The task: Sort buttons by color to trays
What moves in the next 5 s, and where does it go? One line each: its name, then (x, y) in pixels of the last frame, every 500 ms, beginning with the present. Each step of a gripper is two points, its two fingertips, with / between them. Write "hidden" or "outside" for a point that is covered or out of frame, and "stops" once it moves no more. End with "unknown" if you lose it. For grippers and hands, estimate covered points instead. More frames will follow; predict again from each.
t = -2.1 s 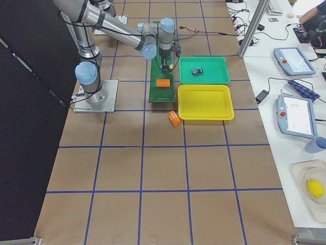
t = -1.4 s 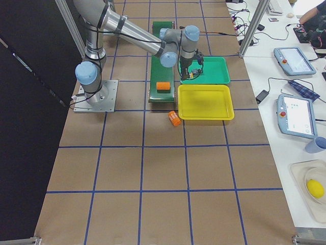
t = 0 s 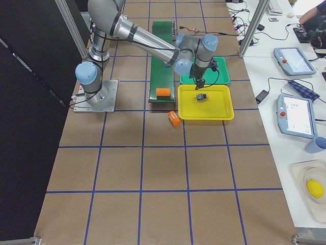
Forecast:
yellow push button: (168, 64) (167, 66) (167, 67) (167, 68) (167, 70) (167, 71) (168, 72) (175, 72) (186, 72) (193, 75) (190, 88)
plain orange cylinder: (163, 92) (163, 94) (163, 92) (163, 90) (163, 87) (163, 83) (163, 80) (163, 80) (163, 82) (163, 84) (163, 86)
robot's right gripper: (191, 78)/(197, 88) (170, 70)/(176, 80) (161, 68)/(169, 77) (159, 70)/(171, 75) (161, 70)/(175, 72) (164, 70)/(177, 71) (163, 74)/(174, 74) (166, 77)/(172, 76) (176, 74)/(183, 73) (194, 79)/(201, 78) (197, 95)/(204, 94)

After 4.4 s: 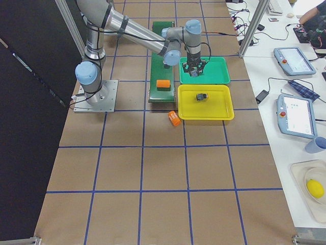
yellow push button: (194, 72) (191, 85) (188, 97) (186, 103) stops
green push button: (167, 64) hidden hidden hidden (166, 72) (166, 73) (166, 73) (174, 69) (191, 62) (199, 70) (202, 79)
plain orange cylinder: (163, 84) (163, 86) (163, 88) (163, 90) (163, 92) (163, 95) (162, 105) (161, 118) (165, 124) (167, 128) (167, 129)
robot's right gripper: (190, 75)/(197, 74) (197, 93)/(204, 92) (193, 94)/(204, 93) (182, 82)/(195, 81) (167, 74)/(179, 73) (160, 74)/(172, 74) (163, 75)/(169, 75) (167, 72)/(173, 72) (189, 63)/(195, 62) (196, 60)/(205, 59) (191, 50)/(205, 49)

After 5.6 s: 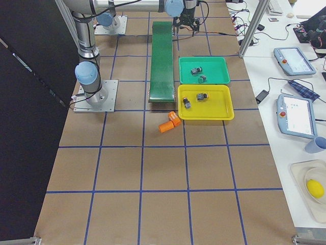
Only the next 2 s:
robot's right gripper: (177, 32)/(191, 35) (171, 27)/(183, 33) (174, 26)/(183, 34) (176, 24)/(180, 34) (176, 24)/(177, 33)

